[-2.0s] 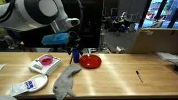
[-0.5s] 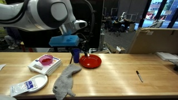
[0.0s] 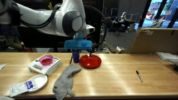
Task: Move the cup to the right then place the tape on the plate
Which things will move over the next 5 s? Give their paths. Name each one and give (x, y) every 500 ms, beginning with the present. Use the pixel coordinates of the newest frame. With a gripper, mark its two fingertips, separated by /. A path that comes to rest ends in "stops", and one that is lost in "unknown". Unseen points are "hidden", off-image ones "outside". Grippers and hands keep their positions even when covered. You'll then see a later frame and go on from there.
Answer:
gripper: (91, 56)/(79, 55) (87, 56)/(77, 55) (85, 56)/(75, 55) (83, 56)/(74, 54) (82, 55)/(74, 53) (82, 54)/(75, 52) (82, 52)/(75, 50) (83, 54)/(76, 51) (82, 55)/(77, 53) (81, 55)/(79, 54) (77, 54)/(77, 53)

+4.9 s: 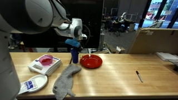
blue plastic cup: (75, 56) (73, 51) (84, 48) (92, 54) (95, 63) (94, 66) (93, 68) (92, 70) (91, 73) stops
gripper: (78, 54)/(78, 54) (76, 48)/(75, 48) (87, 45)/(86, 44) (97, 51)/(96, 51) (99, 62)/(99, 62) (98, 64)/(98, 64) (97, 68)/(96, 67) (96, 69)/(95, 69) (95, 71)/(95, 70) (98, 73)/(93, 69) (99, 71)/(91, 65)

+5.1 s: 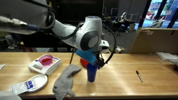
gripper: (99, 69)/(90, 63) (98, 58)/(88, 55) (87, 49)/(78, 49) (84, 49)/(74, 49) (84, 50)/(74, 49) (83, 48)/(73, 49) (82, 48)/(74, 50) (80, 48)/(73, 51) (80, 50)/(74, 53) (80, 50)/(74, 52) (82, 50)/(77, 53)

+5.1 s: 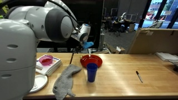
gripper: (82, 50)/(77, 53) (82, 51)/(78, 54) (82, 52)/(78, 54) (82, 52)/(78, 55) (81, 53)/(77, 56) (80, 55)/(76, 57) (79, 57)/(76, 58) (79, 55)/(75, 58) (78, 53)/(74, 55) (79, 53)/(75, 55) (79, 54)/(75, 57)

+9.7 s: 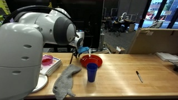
gripper: (79, 57)/(76, 58) (78, 57)/(77, 58) (80, 56)/(75, 58) (80, 56)/(74, 58) (80, 56)/(74, 58) (78, 57)/(72, 59) (78, 57)/(72, 59) (78, 57)/(72, 59) (78, 57)/(73, 59) (78, 57)/(75, 58) (77, 57)/(74, 58)

